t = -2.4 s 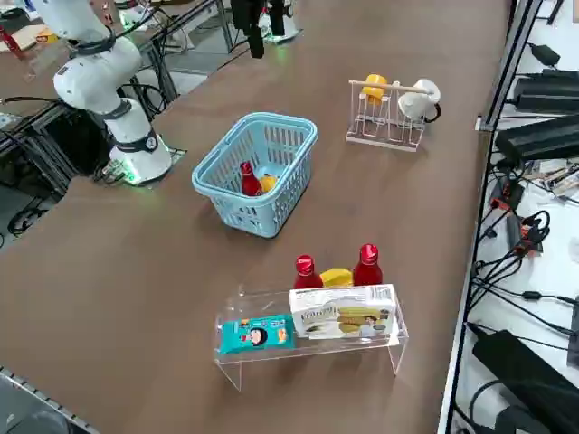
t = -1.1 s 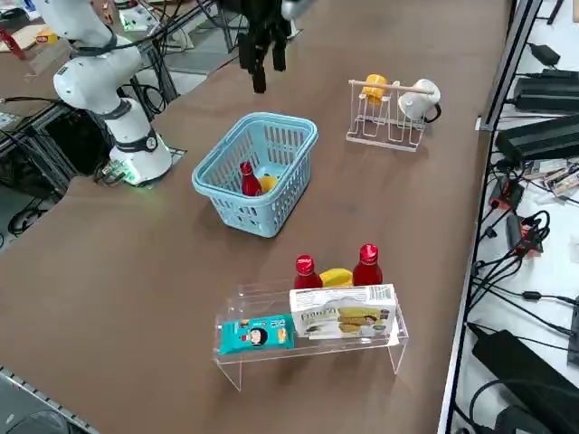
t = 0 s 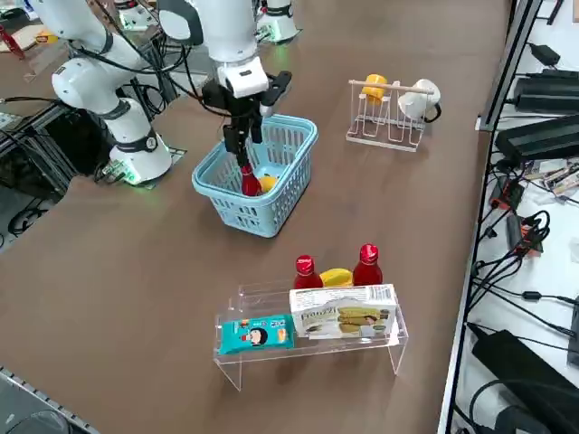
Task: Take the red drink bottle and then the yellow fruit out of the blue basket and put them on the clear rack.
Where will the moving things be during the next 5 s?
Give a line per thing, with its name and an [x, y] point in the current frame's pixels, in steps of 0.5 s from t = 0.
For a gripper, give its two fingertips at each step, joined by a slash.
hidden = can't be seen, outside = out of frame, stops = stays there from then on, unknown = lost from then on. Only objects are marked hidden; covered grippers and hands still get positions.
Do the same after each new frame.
red drink bottle: [251, 185] [251, 185] [251, 185] [251, 185] [251, 185] [250, 179] [249, 152] [253, 160] [257, 167] [253, 228] [250, 263]
gripper: [243, 166]/[258, 144] [242, 176]/[257, 154] [242, 183]/[255, 162] [241, 186]/[254, 166] [243, 185]/[252, 172] [244, 180]/[250, 171] [241, 134]/[247, 125] [242, 99]/[249, 90] [248, 139]/[254, 129] [252, 204]/[253, 192] [240, 245]/[239, 232]

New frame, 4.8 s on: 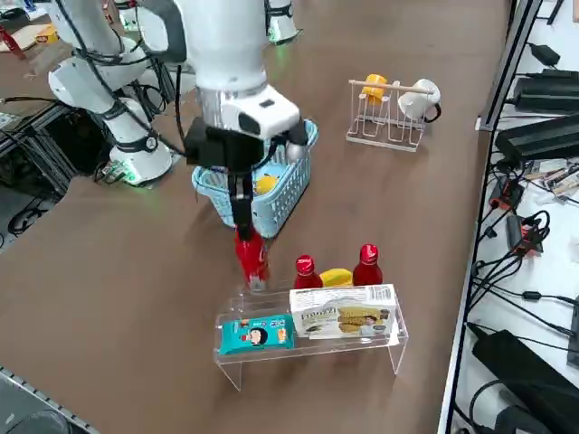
red drink bottle: [252, 258] [248, 268] [247, 277] [251, 281] [255, 286] stops
gripper: [245, 233]/[245, 220] [239, 247]/[238, 233] [238, 260]/[236, 246] [241, 273]/[239, 259] [245, 275]/[242, 259] [248, 277]/[244, 240] [251, 228]/[253, 191] [269, 145]/[274, 114] [278, 113]/[292, 89] [261, 130]/[277, 109] [267, 156]/[280, 135]

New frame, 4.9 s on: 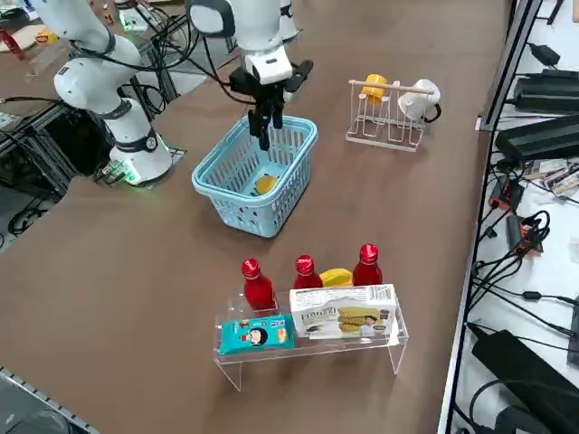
gripper: [264, 150]/[279, 129] [269, 168]/[280, 147] [270, 176]/[278, 155] [271, 182]/[278, 162] [269, 189]/[276, 169] [268, 192]/[275, 172] [266, 196]/[274, 175] [266, 199]/[273, 179] [267, 200]/[274, 181] [269, 192]/[276, 174] [259, 161]/[268, 143]

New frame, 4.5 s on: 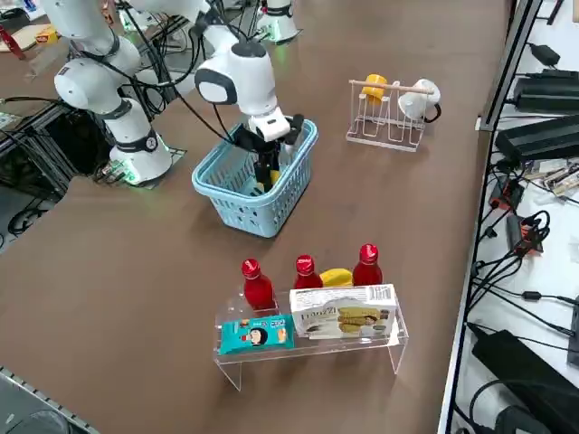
yellow lemon-like fruit: [269, 180] [271, 177] [274, 173] [276, 170] [285, 210] [280, 244] [275, 265] [272, 277] [270, 289] stops
gripper: [269, 192]/[276, 174] [259, 161]/[268, 143] [252, 142]/[263, 124] [277, 183]/[282, 163] [292, 223]/[290, 203] [291, 254]/[285, 233] [277, 284]/[273, 262] [273, 297]/[269, 274] [274, 300]/[269, 273] [278, 297]/[273, 271] [283, 270]/[280, 243]

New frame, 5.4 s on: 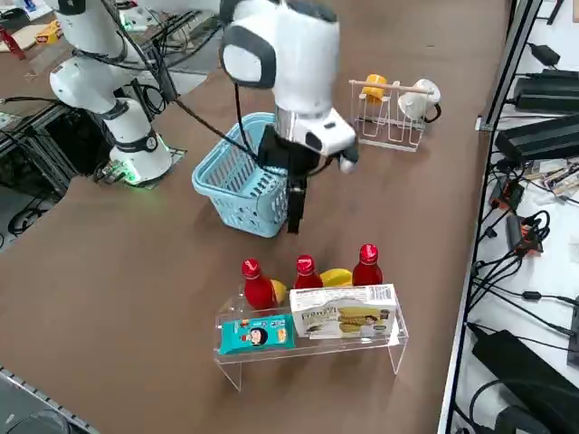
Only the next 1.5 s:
gripper: [292, 231]/[294, 202] [297, 171]/[305, 142] [290, 97]/[303, 74] [280, 67]/[297, 47]

